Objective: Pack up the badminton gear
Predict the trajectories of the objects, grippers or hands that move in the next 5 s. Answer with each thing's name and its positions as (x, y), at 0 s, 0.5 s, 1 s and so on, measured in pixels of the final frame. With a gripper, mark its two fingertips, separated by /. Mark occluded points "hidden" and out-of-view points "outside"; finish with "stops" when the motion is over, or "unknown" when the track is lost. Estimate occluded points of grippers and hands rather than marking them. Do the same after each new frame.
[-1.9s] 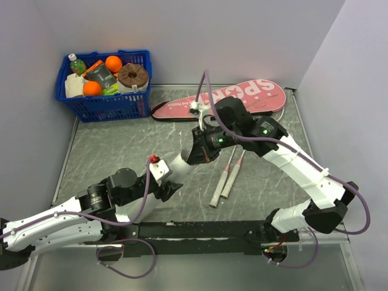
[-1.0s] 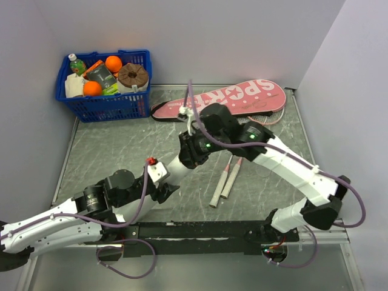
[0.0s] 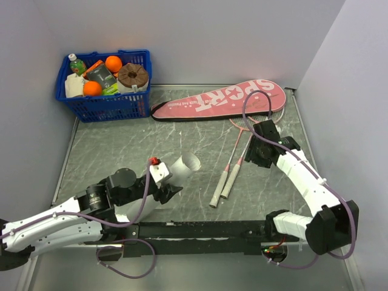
white shuttlecock tube: (156, 189) (161, 191) (162, 194) (162, 195) (162, 195) (163, 196) (166, 199) (168, 202) (168, 203) (168, 203) (164, 204)
clear plastic tube lid: (264, 169) (264, 169) (264, 169) (264, 169) (263, 169) (238, 163) (229, 176) (220, 191) (214, 192) (212, 192) (209, 192)
robot's left gripper: (175, 172)/(183, 187) (185, 174)/(191, 189) (183, 177)/(189, 193) (184, 177)/(189, 193) (183, 177)/(189, 194) (185, 180)/(190, 197) (191, 191)/(194, 208) (191, 190)/(194, 207) (190, 190)/(194, 207) (189, 190)/(192, 208) (185, 192)/(189, 209)
robot's right gripper: (248, 161)/(259, 164) (255, 164)/(265, 168) (255, 168)/(263, 172) (257, 168)/(259, 169) (257, 165)/(257, 165) (240, 158)/(240, 158) (225, 177)/(225, 177) (221, 191)/(221, 191) (212, 194)/(212, 194) (209, 193)/(209, 193) (202, 197)/(204, 195)

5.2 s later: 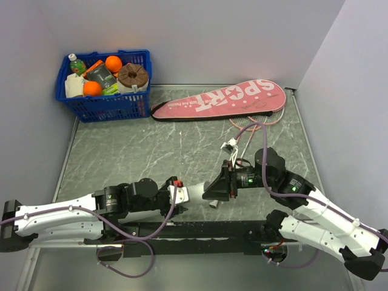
white shuttlecock tube: (162, 204) (158, 203) (156, 203) (155, 198) (150, 189) (125, 177) (101, 166) (82, 167) (64, 168) stops
clear plastic tube lid: (207, 192) (205, 189) (205, 186) (202, 179) (198, 170) hidden hidden hidden (86, 128) (79, 127) (79, 127)
robot's left gripper: (185, 191)/(188, 209) (183, 190)/(187, 207) (182, 188)/(186, 205) (176, 187)/(181, 204) (170, 167)/(179, 181) (135, 139)/(148, 148) (101, 144)/(115, 149) (93, 140)/(113, 146) (167, 116)/(183, 130) (182, 116)/(192, 131) (189, 110)/(195, 126)
robot's right gripper: (201, 195)/(203, 192) (200, 182)/(203, 180) (205, 183)/(208, 181) (199, 186)/(199, 186) (208, 177)/(208, 177) (222, 176)/(222, 176) (217, 186)/(219, 186) (215, 190)/(220, 187) (219, 176)/(227, 175) (227, 175)/(235, 174) (222, 180)/(230, 180)

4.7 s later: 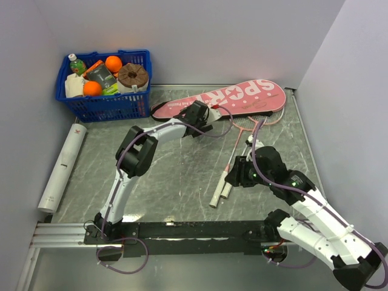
pink racket bag: (226, 101) (226, 101) (225, 100) (214, 113) (200, 131) (191, 145) (189, 152) (188, 151) (188, 151) stops
robot's left gripper: (188, 113)/(195, 129) (188, 109)/(194, 122) (190, 118)/(190, 118) (198, 130)/(198, 130) (182, 153)/(182, 153) (174, 179)/(174, 179) (192, 166)/(196, 167) (178, 159)/(186, 162) (169, 155)/(175, 157) (168, 157)/(174, 159) (175, 163)/(175, 163)
robot's right gripper: (225, 178)/(234, 178) (221, 180)/(228, 180) (221, 179)/(227, 179) (227, 181)/(232, 180) (234, 186)/(240, 186) (222, 177)/(228, 178) (207, 166)/(214, 168) (202, 165)/(208, 168) (199, 162)/(205, 165) (201, 161)/(201, 161) (201, 157)/(201, 157)

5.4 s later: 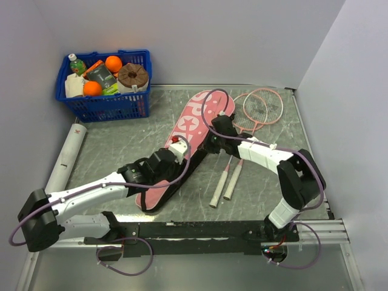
pink racket bag: (187, 147) (188, 148) (190, 148) (193, 145) (193, 140) (186, 138) (183, 137) (185, 135) (188, 133) (191, 130) (195, 127)
pink badminton racket: (251, 139) (251, 139) (251, 139) (251, 139) (251, 139) (251, 139) (251, 139) (251, 139) (252, 139) (247, 147) (234, 165)
robot's left gripper: (176, 167)/(184, 173) (175, 174)/(183, 180) (178, 177)/(178, 177) (181, 167)/(181, 167) (169, 160)/(169, 160) (160, 160)/(160, 160) (168, 158)/(168, 158) (174, 154)/(174, 154) (176, 152)/(176, 152) (183, 147)/(183, 147) (188, 139)/(188, 139)
robot's right gripper: (199, 148)/(199, 148) (200, 146)/(200, 146) (200, 145)/(200, 145) (216, 145)/(216, 145) (236, 143)/(242, 147) (244, 148)/(251, 151) (246, 144)/(253, 147) (245, 144)/(250, 146) (248, 151)/(248, 151) (243, 151)/(243, 151) (234, 179)/(234, 179)

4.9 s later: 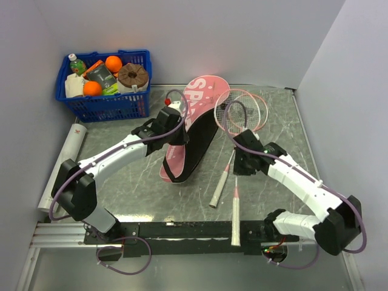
pink racket bag: (195, 127) (195, 127) (191, 133) (186, 139) (183, 140) (179, 141) (179, 141) (179, 141) (176, 142) (174, 143) (176, 146)
pink badminton racket: (236, 160) (229, 183) (215, 175) (202, 155) (192, 142) (190, 142) (190, 142) (190, 142) (187, 142) (182, 142) (184, 148)
robot's left gripper: (187, 139)/(187, 139) (187, 140)/(187, 140) (182, 156)/(182, 156) (183, 163)/(183, 163) (184, 164)/(184, 164) (184, 165)/(184, 165) (184, 165)/(184, 165) (183, 164)/(183, 164) (181, 168)/(181, 168) (184, 167)/(184, 167) (183, 174)/(183, 174)
robot's right gripper: (236, 173)/(236, 173) (231, 196)/(231, 196) (216, 183)/(216, 183) (200, 163)/(200, 163) (191, 146)/(192, 146) (199, 154)/(208, 154) (202, 188)/(211, 187) (198, 197)/(207, 196) (199, 196)/(201, 195) (186, 194)/(190, 194) (180, 190)/(190, 189)

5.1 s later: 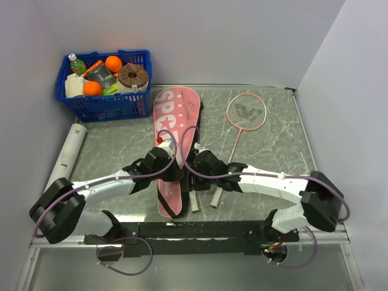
robot's right gripper: (182, 188)/(191, 187) (200, 199)/(205, 199) (191, 199)/(196, 199) (190, 200)/(194, 200) (187, 200)/(190, 201) (177, 200)/(181, 200) (176, 199)/(183, 199) (184, 195)/(186, 195) (182, 200)/(184, 200) (175, 201)/(177, 201) (173, 201)/(177, 201)

